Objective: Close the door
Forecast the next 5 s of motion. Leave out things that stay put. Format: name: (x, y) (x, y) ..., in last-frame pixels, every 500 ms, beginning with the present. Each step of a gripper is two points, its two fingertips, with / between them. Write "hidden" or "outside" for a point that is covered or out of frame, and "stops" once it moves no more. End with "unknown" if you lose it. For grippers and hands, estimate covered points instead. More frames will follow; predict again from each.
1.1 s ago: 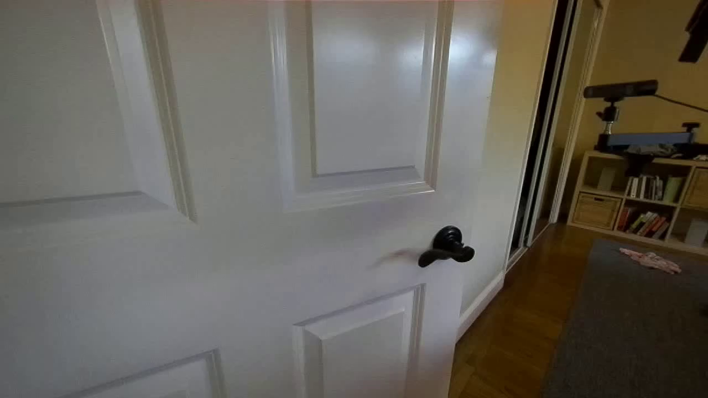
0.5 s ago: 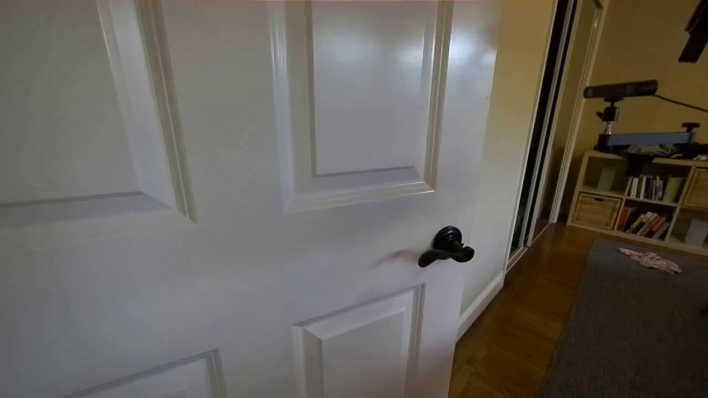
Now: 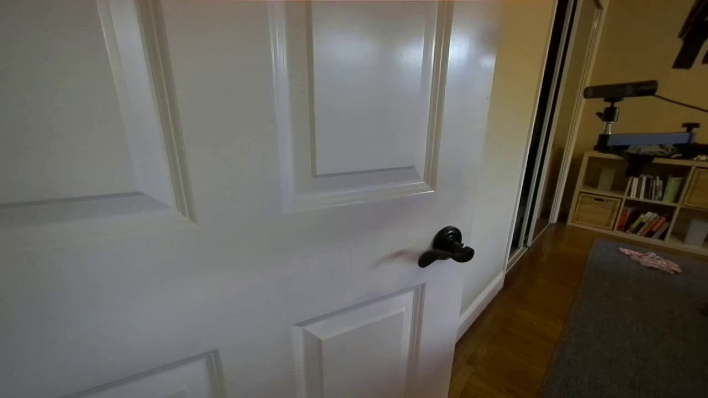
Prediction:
gripper: (683, 69)/outside (665, 85)/(681, 86) (664, 86)/(675, 88) (664, 86)/(674, 88) (664, 86)/(674, 88) (659, 86)/(664, 87) (635, 96)/(622, 101) (600, 110)/(571, 117) (546, 122)/(523, 124) (483, 119)/(478, 119) (449, 130)/(447, 131)

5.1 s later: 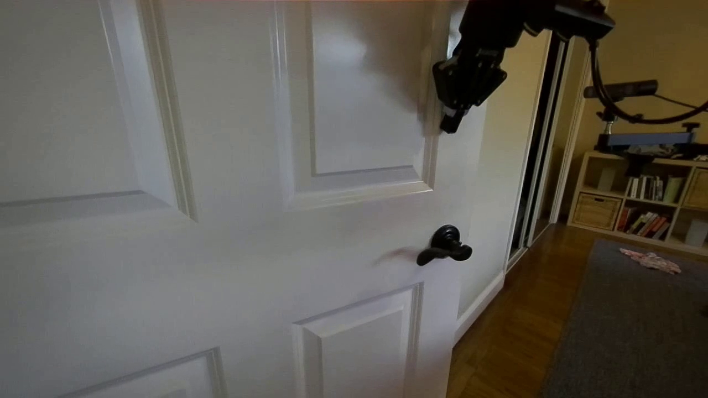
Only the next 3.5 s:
white panel door: (237, 195) (224, 195) (212, 195) (202, 196) (194, 196) stops
gripper: (447, 131)/(445, 131) (430, 129)/(428, 130) (410, 130)/(408, 131) (391, 126)/(389, 126) (376, 121)/(374, 121) (365, 120)/(364, 120) (363, 124)/(362, 124) (394, 127)/(384, 128)

